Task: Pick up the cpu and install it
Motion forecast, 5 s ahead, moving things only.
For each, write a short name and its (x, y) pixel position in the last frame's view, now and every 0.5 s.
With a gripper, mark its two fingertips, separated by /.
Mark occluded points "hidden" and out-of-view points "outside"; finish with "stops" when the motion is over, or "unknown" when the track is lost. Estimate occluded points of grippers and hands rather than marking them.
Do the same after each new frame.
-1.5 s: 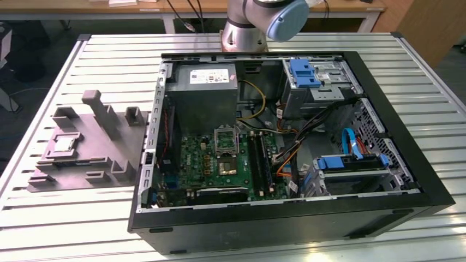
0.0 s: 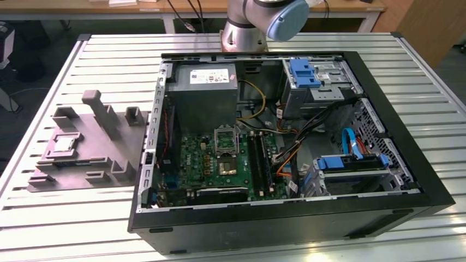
gripper: (12, 83)/(12, 83) (12, 83)/(12, 83) (12, 83)/(12, 83) (12, 83)/(12, 83) (12, 83)/(12, 83) (16, 83)/(8, 83) (17, 83)/(6, 83) (20, 82)/(3, 83) (23, 82)/outside stops

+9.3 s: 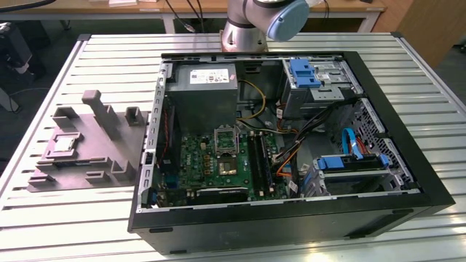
gripper: (31, 86)/outside (31, 86)/outside (31, 87)/(0, 88) (31, 87)/(0, 88) (31, 87)/(0, 89) (32, 88)/(1, 89) (33, 91)/(2, 92) (34, 93)/(3, 94) stops

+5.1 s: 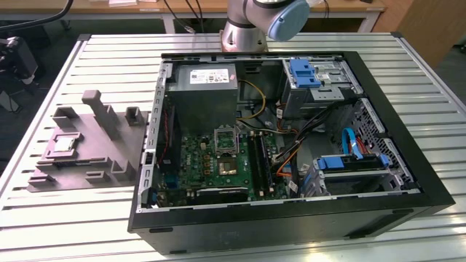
gripper: (36, 96)/(5, 97) (36, 98)/(6, 99) (38, 100)/(7, 102) (40, 102)/(9, 104) (43, 105)/(13, 107) (46, 109)/(16, 111) (51, 115)/(23, 117) (55, 119)/(27, 121) (58, 122)/(31, 125) stops

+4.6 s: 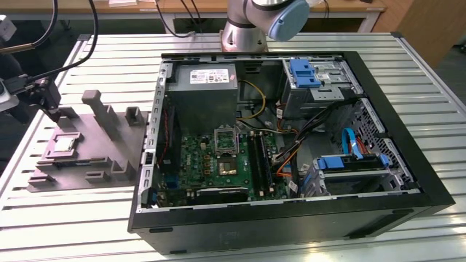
gripper: (59, 123)/(31, 125) (59, 124)/(32, 126) (61, 126)/(34, 128) (62, 127)/(35, 129) (62, 128)/(36, 130) (63, 128)/(36, 130) (63, 128)/(35, 130) (66, 128)/(33, 130) (68, 130)/(35, 133) (69, 133)/(37, 135) (71, 135)/(39, 138)

